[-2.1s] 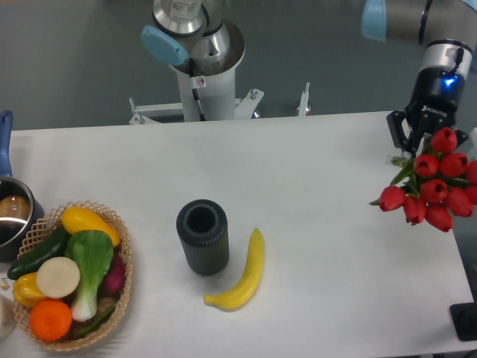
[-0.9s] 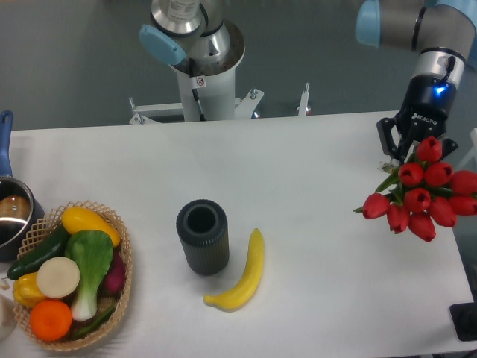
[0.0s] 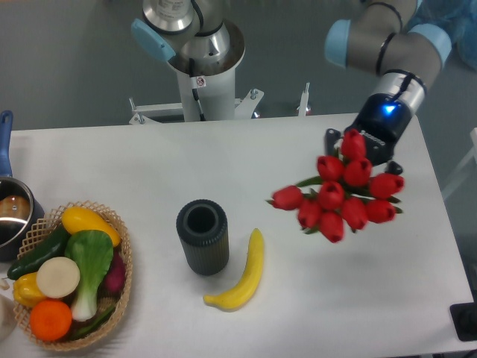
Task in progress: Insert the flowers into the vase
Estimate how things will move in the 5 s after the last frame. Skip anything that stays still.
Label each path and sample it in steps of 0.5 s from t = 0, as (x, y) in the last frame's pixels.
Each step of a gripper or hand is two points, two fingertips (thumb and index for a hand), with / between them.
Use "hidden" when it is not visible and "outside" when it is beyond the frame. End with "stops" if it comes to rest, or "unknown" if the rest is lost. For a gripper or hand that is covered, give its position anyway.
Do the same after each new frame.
red tulip bouquet: (341, 190) (273, 156) (245, 147) (218, 138) (190, 130) (194, 147) (198, 166) (201, 186) (199, 193) (196, 199) (193, 205)
gripper: (342, 203)/(329, 195) (282, 190)/(270, 181) (244, 168)/(232, 158) (203, 160)/(193, 150) (197, 171)/(188, 161) (200, 183)/(191, 173) (204, 195)/(195, 185) (207, 208)/(198, 197) (202, 219)/(193, 209) (198, 219)/(190, 209) (200, 224)/(191, 214)

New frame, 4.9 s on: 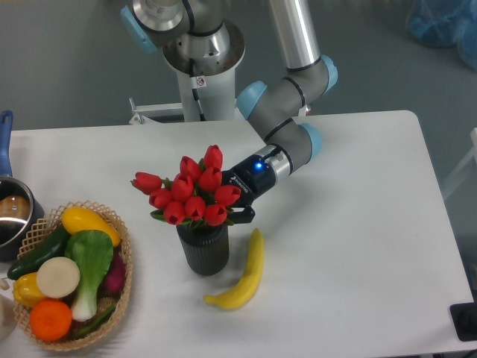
red tulip bouquet: (194, 204) (189, 206) (190, 208) (194, 214) (196, 225) (190, 224) (189, 224) (188, 218) (186, 200) stops
dark ribbed vase: (203, 237) (203, 237) (203, 237) (203, 240) (203, 246) (203, 245) (203, 244) (203, 240) (200, 225) stops
human hand: outside outside outside outside outside outside outside (187, 302)/(200, 274) (186, 292)/(200, 265) (189, 316)/(203, 298) outside
gripper: (199, 223)/(191, 214) (204, 227)/(191, 213) (207, 228)/(192, 211) (212, 229)/(191, 207) (219, 226)/(196, 203) (221, 225)/(196, 201) (270, 207)/(232, 182) (371, 190)/(326, 174) (454, 120)/(403, 118) (460, 76)/(411, 79) (451, 51)/(408, 43)

